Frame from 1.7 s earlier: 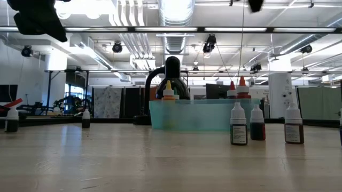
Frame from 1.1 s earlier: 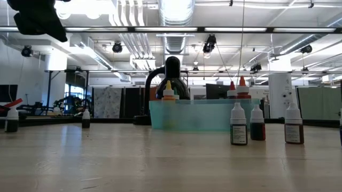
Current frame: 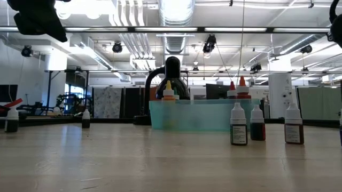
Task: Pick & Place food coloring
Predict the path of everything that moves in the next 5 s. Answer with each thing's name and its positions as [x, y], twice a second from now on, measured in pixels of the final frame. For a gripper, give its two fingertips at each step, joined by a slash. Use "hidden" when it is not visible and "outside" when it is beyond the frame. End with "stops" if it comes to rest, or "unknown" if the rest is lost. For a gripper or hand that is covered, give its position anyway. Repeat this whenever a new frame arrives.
small dark food coloring bottle with white cap: hidden hidden hidden hidden hidden hidden hidden [221, 55] [207, 66] [210, 92] hidden
robot's right gripper: outside outside outside outside outside outside [269, 58]/[273, 60] [217, 45]/[220, 47] [205, 62]/[207, 63] [208, 91]/[211, 92] [210, 111]/[212, 111]

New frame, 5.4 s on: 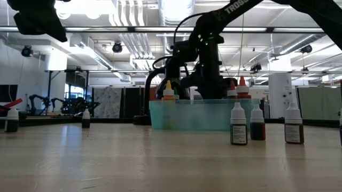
robot's right gripper: [211, 112]/[214, 112] [211, 116]/[216, 115] [207, 107]/[215, 107] [197, 49]/[203, 55] [268, 2]/[269, 20] outside outside outside outside outside outside

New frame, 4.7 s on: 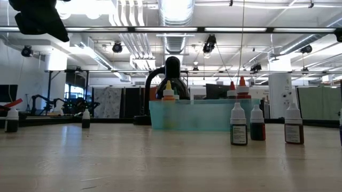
small pink food coloring bottle with white cap: hidden hidden hidden hidden hidden hidden [188, 122] [144, 127] [130, 127] [127, 128] [124, 128]
robot's right gripper: outside outside outside outside [340, 52]/outside [258, 44]/[260, 45] [215, 33]/[215, 33] [201, 32]/[201, 32] [294, 27]/[296, 30] outside outside

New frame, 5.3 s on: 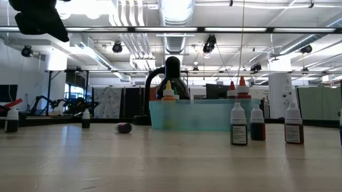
small dark food coloring bottle with white cap: hidden hidden hidden hidden hidden hidden [208, 82] [207, 108] [204, 116] [202, 119] [202, 120]
robot's right gripper: outside outside outside outside outside [239, 49]/[241, 51] [207, 79]/[209, 79] [205, 107]/[207, 107] [202, 114]/[205, 113] [200, 116]/[204, 116] [200, 113]/[206, 112]

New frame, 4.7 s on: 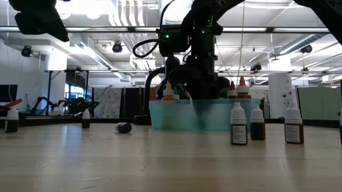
robot's left gripper: [67, 38]/[67, 38] [67, 38]/[67, 38] [67, 38]/[67, 38] [74, 34]/[74, 34] [95, 30]/[95, 30] [120, 45]/[120, 45] [130, 79]/[130, 79] [121, 105]/[121, 105] [126, 104]/[126, 104] [128, 102]/[123, 102] [127, 108]/[115, 109]
robot's right gripper: [199, 116]/[204, 116] [196, 99]/[202, 100] [193, 48]/[196, 52] [241, 46]/[243, 52] [274, 45]/[278, 50] [300, 47]/[302, 50] [326, 38]/[326, 38] [313, 41]/[316, 44] [305, 58]/[308, 60] [298, 62]/[302, 63] [299, 62]/[302, 63]

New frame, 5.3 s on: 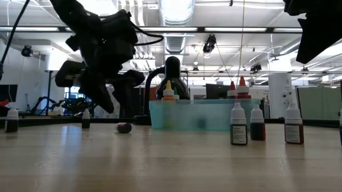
small pink food coloring bottle with white cap: [123, 128] [123, 128] [125, 128] [130, 127] [115, 118] [101, 109] [67, 108] [19, 113] [5, 117] [12, 121] [16, 122]
robot's left gripper: [128, 111]/[114, 113] [126, 122]/[113, 125] [126, 131]/[117, 133] [125, 131]/[121, 132] [124, 129]/[122, 130] [107, 109]/[106, 109] [60, 94]/[60, 93] outside outside outside [34, 116]/[34, 116]

